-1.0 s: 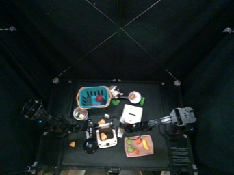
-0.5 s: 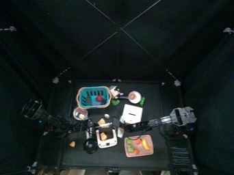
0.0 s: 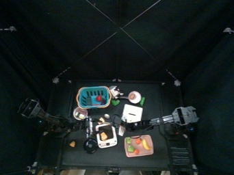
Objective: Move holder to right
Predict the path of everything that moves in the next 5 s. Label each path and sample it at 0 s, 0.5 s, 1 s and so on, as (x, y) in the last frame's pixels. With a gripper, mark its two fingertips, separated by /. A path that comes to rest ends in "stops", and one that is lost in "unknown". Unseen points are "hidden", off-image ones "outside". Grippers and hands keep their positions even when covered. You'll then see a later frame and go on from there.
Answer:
robot's left gripper: (101, 121)/(102, 130) (96, 109)/(97, 118) (92, 99)/(95, 107) (91, 99)/(95, 106) (96, 88)/(101, 93) (105, 85)/(110, 88) (111, 86)/(115, 89) (112, 86)/(116, 89) (110, 84)/(114, 87) (112, 84)/(116, 87) (113, 86)/(117, 89)
robot's right gripper: (112, 126)/(113, 122) (115, 121)/(116, 118) (118, 106)/(121, 104) (119, 101)/(122, 99) (122, 104)/(125, 102) (126, 106)/(129, 104) (128, 106)/(131, 104) (130, 106)/(133, 104) (133, 101)/(135, 99) (133, 97)/(135, 95) (133, 98)/(135, 96)

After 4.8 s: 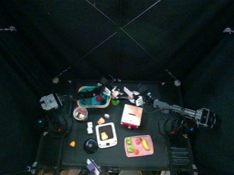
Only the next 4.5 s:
teal basket with orange handles: (94, 97) (94, 97) (93, 96) (93, 96) (92, 95) (91, 94) (89, 97) (89, 100) stops
red toy fruit: (99, 98) (98, 98) (98, 98) (98, 98) (97, 98) (96, 98) (95, 98) (91, 101) stops

